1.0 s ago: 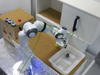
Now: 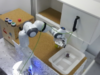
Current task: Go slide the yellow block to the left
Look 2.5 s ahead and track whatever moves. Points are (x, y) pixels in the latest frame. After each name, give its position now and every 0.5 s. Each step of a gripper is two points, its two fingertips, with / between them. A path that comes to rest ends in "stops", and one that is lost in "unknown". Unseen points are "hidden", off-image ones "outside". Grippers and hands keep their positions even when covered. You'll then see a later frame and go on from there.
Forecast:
yellow block: (56, 46) (56, 45) (54, 45) (52, 43) (51, 43) (50, 42)
gripper: (59, 45)/(59, 45) (58, 45)/(58, 45) (57, 44)/(57, 44) (54, 42)/(54, 42) (53, 42)/(53, 42) (52, 41)/(52, 41)

